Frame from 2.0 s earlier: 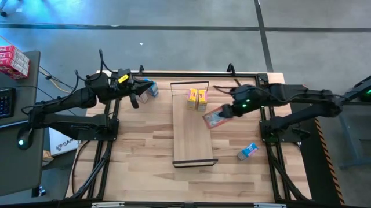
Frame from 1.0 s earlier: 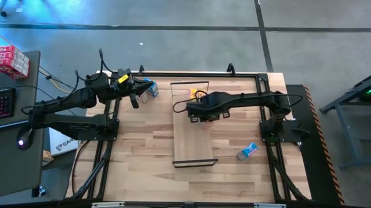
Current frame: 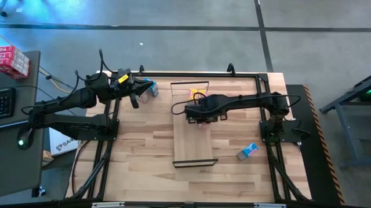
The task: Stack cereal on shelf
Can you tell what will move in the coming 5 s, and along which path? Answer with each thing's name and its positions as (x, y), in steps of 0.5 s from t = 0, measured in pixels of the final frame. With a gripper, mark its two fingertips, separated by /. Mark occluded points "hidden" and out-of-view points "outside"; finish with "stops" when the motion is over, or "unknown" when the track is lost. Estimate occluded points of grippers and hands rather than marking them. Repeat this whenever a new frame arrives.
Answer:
robot's left gripper: (153, 82)/(153, 82) (153, 82)/(153, 82) (153, 82)/(153, 82) (153, 82)/(153, 82) (153, 82)/(153, 82) (153, 82)/(153, 84) (149, 76)/(152, 81) (138, 79)/(144, 86) (132, 84)/(141, 84) (133, 90)/(141, 86) (136, 92)/(143, 87)
robot's right gripper: (202, 119)/(208, 118) (199, 120)/(211, 119) (198, 113)/(210, 111) (206, 102)/(217, 96) (218, 102)/(226, 98) (221, 91)/(226, 86) (223, 88)/(224, 87) (223, 89)/(223, 89) (223, 92)/(223, 92) stops

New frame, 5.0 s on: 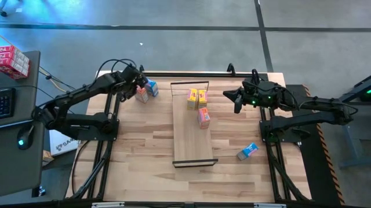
pink cereal box: (141, 94) (141, 94) (141, 94) (140, 92) (149, 98) (165, 106) (181, 115) (184, 119) (184, 123) stops
robot's left gripper: (136, 92)/(143, 87) (138, 94)/(143, 88) (138, 95)/(143, 89) (137, 92)/(140, 88) (132, 104)/(136, 102) (154, 109)/(157, 108) (175, 116)/(180, 117) (177, 117)/(182, 118) (176, 117)/(183, 120) (181, 116)/(188, 119) (170, 100)/(172, 102)
robot's right gripper: (223, 93)/(223, 93) (218, 97)/(218, 97) stops

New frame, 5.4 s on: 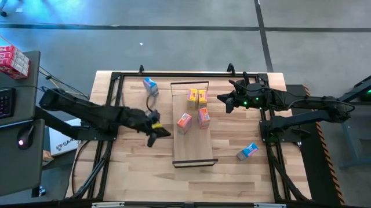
robot's left gripper: (170, 135)/(170, 135) (180, 133)/(180, 133) (184, 131)/(184, 131) (189, 132)/(189, 132) (171, 111)/(171, 111) (150, 99)/(150, 99) stops
robot's right gripper: (217, 97)/(217, 97) (217, 96)/(217, 96) (218, 95)/(218, 95) (218, 95)/(218, 95) (218, 94)/(218, 94) (216, 92)/(217, 91) (228, 110)/(234, 107) (242, 140)/(255, 143) (243, 149)/(258, 150) (253, 157)/(255, 144) (256, 155)/(251, 142)

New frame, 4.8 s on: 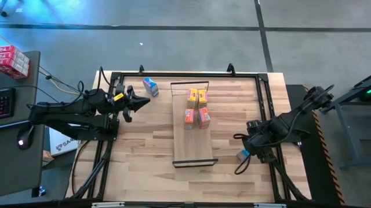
blue cereal box: (248, 151) (248, 151) (248, 151) (246, 153) (232, 149) (219, 145) (210, 142) (209, 139) stops
robot's right gripper: (256, 152)/(251, 138) (253, 155)/(247, 142) (251, 156)/(246, 146) (247, 156)/(245, 151) (223, 145)/(224, 141) (210, 139)/(213, 137) (207, 136)/(212, 135) (207, 137)/(213, 137) (204, 137)/(213, 137) (205, 135)/(215, 134) (214, 128)/(224, 126)

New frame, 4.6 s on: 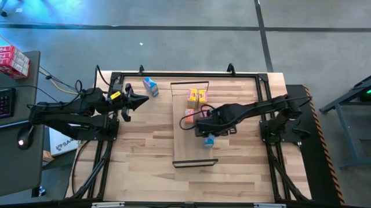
blue cereal box: (151, 87) (151, 87) (151, 87) (151, 87) (151, 87) (151, 87) (151, 87) (150, 87) (150, 86) (149, 85) (156, 100)
robot's left gripper: (149, 98)/(149, 98) (149, 98)/(149, 98) (149, 98)/(149, 98) (148, 93)/(148, 94) (152, 85)/(155, 89) (141, 80)/(150, 78) (135, 80)/(143, 74) (144, 83)/(151, 76) (147, 89)/(154, 82) (148, 84)/(151, 82) (141, 103)/(144, 102)
robot's right gripper: (206, 134)/(216, 134) (220, 127)/(229, 124) (232, 135)/(239, 132) (226, 108)/(231, 101) (225, 110)/(229, 103) (225, 109)/(229, 103) stops

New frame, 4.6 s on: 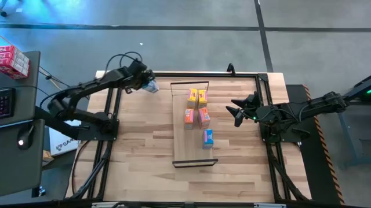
blue cereal box: (149, 84) (157, 104) (166, 124) (172, 140) (173, 140) (176, 142) (177, 143) (176, 145) (177, 145) (179, 147) (182, 145)
robot's left gripper: (146, 84)/(148, 82) (144, 111)/(146, 110) (160, 140)/(162, 140) (168, 138)/(170, 138) (170, 137)/(170, 141) (179, 136)/(176, 140) (179, 142)/(176, 144) (175, 145)/(171, 147) (176, 145)/(172, 147) (181, 144)/(173, 148) (183, 139)/(176, 144)

